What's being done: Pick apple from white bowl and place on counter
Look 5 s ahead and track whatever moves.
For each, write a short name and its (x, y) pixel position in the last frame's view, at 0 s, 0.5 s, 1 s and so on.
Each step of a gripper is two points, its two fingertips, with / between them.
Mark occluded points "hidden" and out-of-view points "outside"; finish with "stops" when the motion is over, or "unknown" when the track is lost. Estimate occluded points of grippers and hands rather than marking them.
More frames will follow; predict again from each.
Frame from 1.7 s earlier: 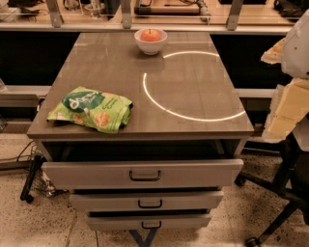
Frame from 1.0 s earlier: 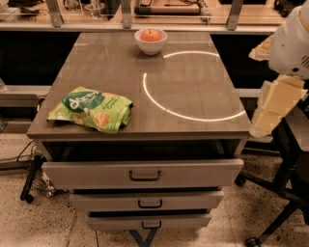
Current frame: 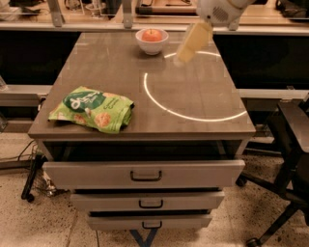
robot gripper: (178, 63)/(188, 6) (177, 53)/(186, 1) (166, 48)/(176, 0) (148, 41)/(159, 1) (133, 32)/(147, 1) (127, 30)/(141, 4) (128, 34)/(143, 11) (129, 37)/(144, 15) (132, 34)/(145, 19) (135, 34)/(146, 23) (133, 36)/(146, 23)

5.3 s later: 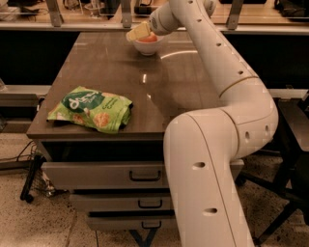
red apple: (147, 39) (146, 39) (146, 39) (146, 39) (146, 39) (146, 39) (145, 39) (142, 39) stops
white bowl: (148, 42) (148, 42) (148, 42) (148, 42) (148, 42) (148, 42) (147, 42) (144, 42) (141, 43) stops
robot gripper: (128, 38)/(145, 19) (130, 38)/(145, 20) (131, 37)/(146, 22) (131, 37)/(146, 22) (132, 37)/(146, 23) (133, 38)/(145, 27) (134, 39)/(144, 29) (134, 39)/(143, 30) (132, 40)/(141, 30) (129, 41)/(140, 29) (124, 42)/(138, 26)

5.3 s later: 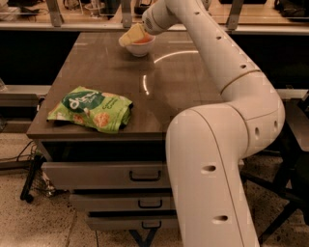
red apple: (142, 39) (142, 39) (142, 39) (140, 39) (136, 40) (131, 40) (128, 41) stops
white bowl: (140, 43) (140, 43) (140, 43) (138, 43) (135, 43) (131, 44) stops
robot gripper: (121, 43)/(138, 24) (119, 44)/(135, 24) (117, 44)/(133, 24) (116, 45)/(132, 25) (117, 45)/(131, 28) (118, 45)/(130, 30) (118, 42)/(130, 29) (115, 41)/(129, 27) (116, 40)/(129, 27) (118, 40)/(129, 28) (119, 40)/(129, 29)

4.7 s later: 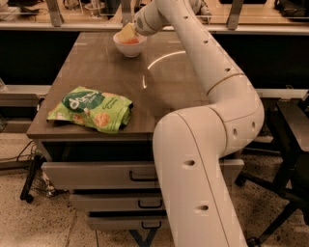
red apple: (128, 41) (128, 41) (128, 41) (129, 40) (131, 39) (131, 39) (137, 40) stops
robot gripper: (119, 40)/(129, 28) (119, 40)/(129, 29) (120, 40)/(129, 30) (122, 39)/(129, 30) (124, 36)/(131, 28) (133, 25)/(137, 20) (143, 18)/(146, 14) (141, 19)/(146, 13) (132, 22)/(140, 13) (121, 29)/(134, 14) (111, 36)/(129, 14)

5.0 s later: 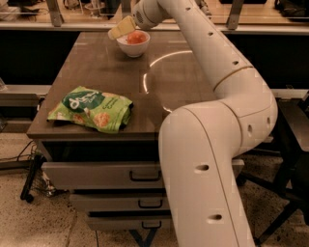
red apple: (137, 40) (136, 40) (136, 40) (136, 40) (134, 40) (134, 41) (134, 41) (133, 39) (137, 34) (161, 23) (168, 28)
robot gripper: (111, 36)/(129, 14) (115, 37)/(131, 20) (119, 38)/(133, 25) (117, 41)/(133, 25) (124, 41)/(135, 30) (123, 43)/(134, 32) (123, 44)/(135, 33) (122, 41)/(134, 31) (126, 32)/(138, 25) (150, 20)/(162, 14) (158, 24)/(168, 19)

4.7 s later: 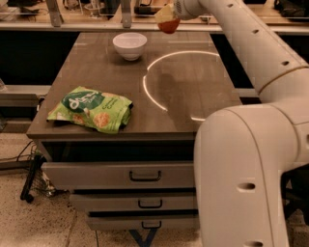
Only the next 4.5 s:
red apple: (168, 23) (168, 31) (168, 39) (162, 47) (160, 53) (150, 60) (140, 65) (129, 68) (121, 71) (129, 74)
robot gripper: (157, 19)/(168, 14) (158, 27)/(168, 21) (158, 34)/(167, 29) (152, 41)/(161, 36) (150, 48)/(159, 42) (136, 52)/(150, 39) (134, 51)/(149, 36) (137, 48)/(152, 32) (147, 39)/(162, 24) (167, 14)/(180, 6)

